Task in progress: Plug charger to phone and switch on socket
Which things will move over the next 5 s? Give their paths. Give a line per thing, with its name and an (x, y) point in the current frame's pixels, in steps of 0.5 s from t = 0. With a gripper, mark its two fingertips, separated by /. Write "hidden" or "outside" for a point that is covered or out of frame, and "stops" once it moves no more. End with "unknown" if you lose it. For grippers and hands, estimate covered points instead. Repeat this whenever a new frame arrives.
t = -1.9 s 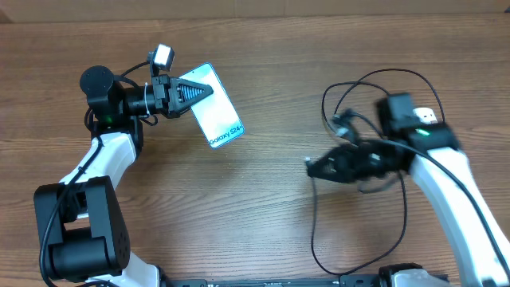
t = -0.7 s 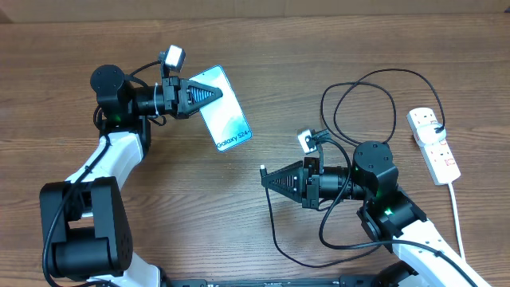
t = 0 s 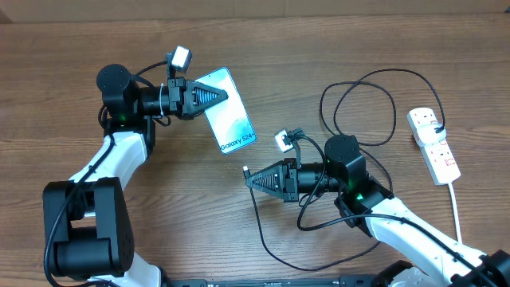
Galaxy smartphone: (226, 110) (243, 119) stops
robot's left gripper: (225, 97)/(225, 97) (246, 105)/(246, 105) stops
robot's right gripper: (248, 180)/(248, 180) (256, 178)/(256, 178) (258, 179)/(258, 179) (259, 176)/(259, 176) (260, 172)/(260, 172) stops

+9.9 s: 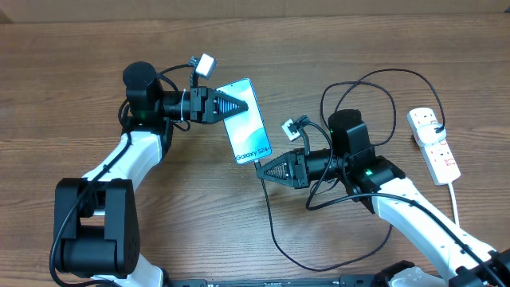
robot's right gripper: (259, 173)/(259, 173) (259, 173)/(259, 173) (259, 175)/(259, 175) (260, 175)/(260, 175) (260, 174)/(260, 174) (259, 173)/(259, 173) (259, 169)/(259, 169) (257, 171)/(263, 166) (270, 182)/(290, 170) (252, 179)/(279, 166) (261, 165)/(271, 162)

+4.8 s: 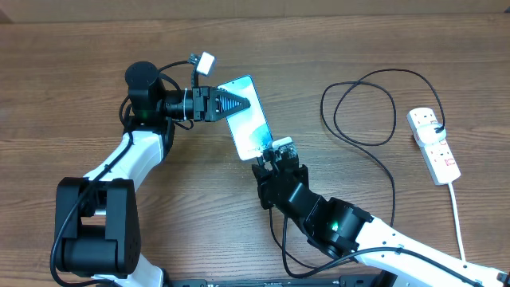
Galaxy smartphone: (245, 118) (247, 115) (250, 113) (260, 119) (281, 135) (279, 147) (255, 155) (236, 162) (235, 163) (229, 159) (226, 156)
robot's left gripper: (248, 104)/(248, 104) (249, 102)/(249, 102) (258, 100)/(258, 100) (266, 110)/(266, 110) (293, 113)/(293, 113) (253, 129)/(253, 129) (246, 145)/(246, 145) (242, 154)/(245, 153) (240, 153)/(249, 149) (230, 149)/(250, 142) (221, 148)/(247, 143)
robot's right gripper: (258, 167)/(272, 162) (262, 164)/(262, 164) (259, 162)/(259, 162) (254, 176)/(263, 172) (274, 196)/(311, 173) (295, 213)/(331, 191) (284, 192)/(325, 180) (260, 184)/(300, 181) (257, 186)/(296, 184) stops

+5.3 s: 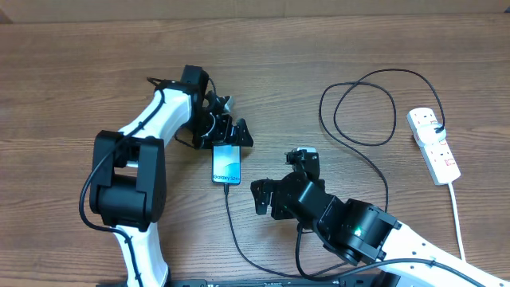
robot's left gripper: (220, 148)/(248, 145) (213, 144)/(245, 142) (194, 142)/(228, 141) (189, 143)/(224, 141) (167, 122)/(206, 121) (122, 108)/(175, 101) (89, 173)/(147, 165) (102, 178)/(156, 170) (118, 173)/(169, 167) (123, 171)/(173, 165) (123, 171)/(173, 165)
robot's right gripper: (256, 187)/(295, 185) (256, 187)/(295, 185) (256, 186)/(295, 185) (256, 185)/(294, 186) (253, 182)/(292, 183) (256, 179)/(294, 181) (321, 177)/(328, 181) (372, 194)/(372, 194) (424, 191)/(424, 191) (453, 153)/(453, 153) (453, 144)/(453, 144)

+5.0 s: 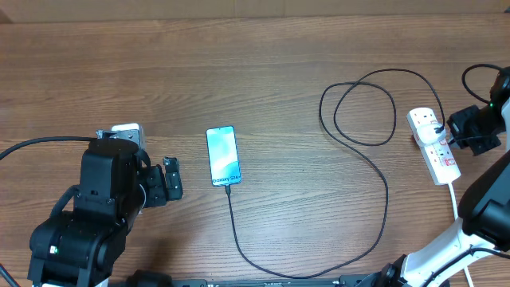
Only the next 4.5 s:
robot's left gripper: (123, 171)/(173, 165) (123, 171)/(173, 165) (123, 171)/(173, 165) (123, 171)/(173, 165) (123, 171)/(173, 165) (122, 171)/(172, 165) (81, 209)/(137, 197) outside/(121, 280) outside outside
robot's right gripper: (453, 144)/(453, 144) (446, 147)/(446, 147) (450, 141)/(450, 141) (446, 146)/(446, 146) (495, 125)/(495, 125) (443, 85)/(443, 85) (389, 88)/(389, 88) (375, 93)/(375, 93) (366, 99)/(408, 128) (372, 98)/(417, 126)

